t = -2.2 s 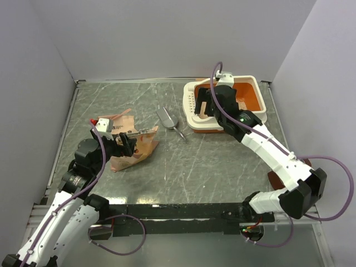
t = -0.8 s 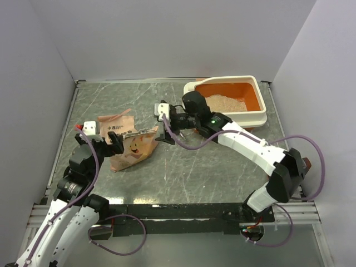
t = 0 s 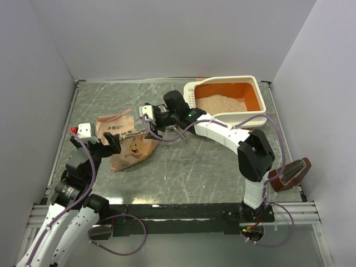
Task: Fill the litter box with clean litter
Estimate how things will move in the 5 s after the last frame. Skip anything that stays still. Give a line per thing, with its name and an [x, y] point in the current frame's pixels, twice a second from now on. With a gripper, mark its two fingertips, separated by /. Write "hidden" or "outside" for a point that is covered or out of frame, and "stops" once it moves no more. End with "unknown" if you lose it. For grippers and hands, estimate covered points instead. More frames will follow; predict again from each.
long white bag clip: [137, 133] [137, 133] [147, 130] [175, 131] [203, 142] [213, 163] [213, 166] stops
robot's left gripper: [96, 136]/[117, 134] [96, 136]/[117, 134] [96, 136]/[117, 134] [96, 136]/[117, 134] [96, 137]/[117, 134] [97, 137]/[117, 134] [92, 129]/[114, 126] [89, 112]/[111, 112] [110, 94]/[129, 103] [110, 109]/[126, 117] [105, 118]/[122, 124]
robot's right gripper: [144, 138]/[142, 119] [140, 130]/[140, 129] [148, 130]/[148, 130] [175, 123]/[175, 123] [207, 146]/[207, 146] [213, 162]/[217, 161] [205, 156]/[223, 153] [194, 148]/[210, 143] [187, 163]/[200, 157] [186, 177]/[197, 168] [184, 184]/[194, 173]

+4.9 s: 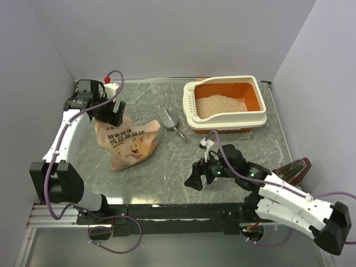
peach cat litter bag: [127, 141] [128, 142] [133, 141] [137, 148] [136, 149] [136, 150] [135, 153] [133, 154] [134, 155] [139, 158] [144, 162]
robot's left gripper: [105, 115]/[122, 122] [116, 126]/[116, 126] [122, 129]/[122, 129] [129, 145]/[129, 145] [128, 146]/[128, 146] [128, 146]/[128, 146] [124, 136]/[130, 144] [132, 138]/[137, 148] [125, 144]/[129, 151] [125, 143]/[125, 144] [125, 156]/[125, 157]
robot's right gripper: [184, 183]/[194, 173] [184, 184]/[194, 174] [183, 180]/[195, 170] [168, 158]/[179, 144] [147, 147]/[149, 126] [138, 146]/[134, 131] [137, 141]/[137, 141] [140, 142]/[140, 142] [142, 141]/[142, 141] [155, 146]/[154, 127] [170, 126]/[172, 108]

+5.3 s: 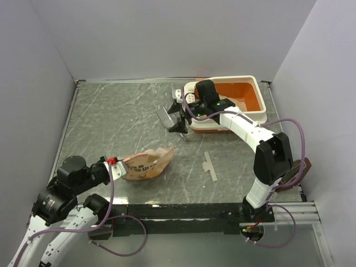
robot's right gripper: [168, 131]/[167, 114] [160, 144]/[160, 144] [151, 154]/[151, 154] [147, 160]/[147, 160] [147, 163]/[144, 156] [155, 165]/[151, 150] [172, 123]/[182, 105] [175, 126]/[188, 116] [158, 126]/[170, 118] [158, 126]/[168, 119] [165, 126]/[166, 126]

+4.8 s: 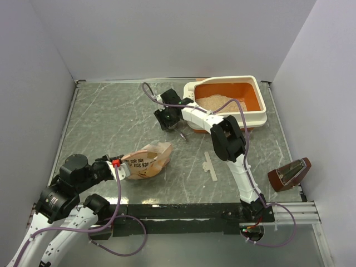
peach cat litter bag: [146, 161] [145, 159] [140, 156] stops
metal scoop: [171, 122] [174, 121] [181, 111] [175, 113] [172, 140] [163, 142] [159, 142] [155, 145] [146, 152] [140, 155] [141, 156]
robot's left gripper: [124, 156]/[124, 157] [119, 146]/[122, 152] [102, 123]/[113, 134] [117, 111]/[126, 119] [143, 125]/[149, 130] [145, 133]/[150, 137] [148, 139]/[149, 140] [142, 140]/[142, 140] [129, 150]/[129, 150] [121, 155]/[121, 155] [122, 154]/[122, 154]
robot's right gripper: [162, 130]/[169, 125] [165, 125]/[165, 125] [169, 111]/[169, 111] [173, 132]/[173, 132] [173, 156]/[173, 156] [168, 155]/[168, 155] [163, 154]/[163, 154] [164, 158]/[166, 143] [170, 128]/[180, 113] [165, 154]/[166, 140] [170, 164]/[166, 150]

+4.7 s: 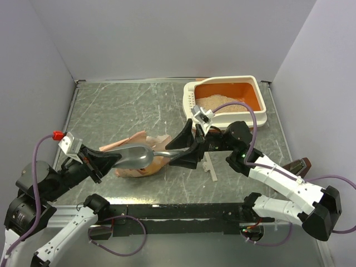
peach cat litter bag: [138, 156] [138, 156] [138, 156] [138, 156] [138, 156] [139, 156] [140, 156] [141, 157] [141, 158] [142, 160] [143, 161]
metal scoop: [140, 156] [141, 155] [142, 154] [142, 153] [145, 153] [154, 147] [171, 137] [182, 137] [180, 138] [174, 139] [169, 139]
robot's left gripper: [121, 154]/[121, 154] [122, 152]/[122, 152] [123, 152]/[123, 152] [124, 151]/[124, 151] [121, 147]/[126, 152] [120, 139]/[131, 149] [121, 129]/[132, 141] [132, 133]/[141, 145] [136, 147]/[136, 147] [134, 150]/[134, 150] [134, 153]/[134, 153]
robot's right gripper: [168, 161]/[165, 147] [168, 163]/[164, 151] [167, 161]/[163, 150] [163, 157]/[161, 149] [161, 153]/[160, 149] [175, 149]/[176, 144] [186, 142]/[188, 139] [197, 143]/[200, 140] [193, 146]/[196, 143] [177, 145]/[179, 141] [178, 142]/[179, 137]

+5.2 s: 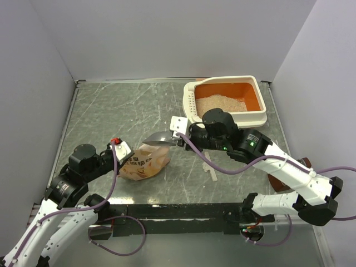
metal scoop: [167, 140] [161, 142] [156, 145] [155, 148] [156, 149] [156, 150] [158, 153] [157, 155] [154, 154] stops
robot's right gripper: [177, 143]/[178, 138] [174, 146]/[174, 140] [163, 146]/[163, 141] [164, 150]/[163, 145] [170, 150]/[169, 145] [166, 149]/[166, 144] [174, 151]/[172, 146] [163, 155]/[161, 151] [161, 154]/[162, 150] [164, 152]/[167, 149] [162, 157]/[165, 154]

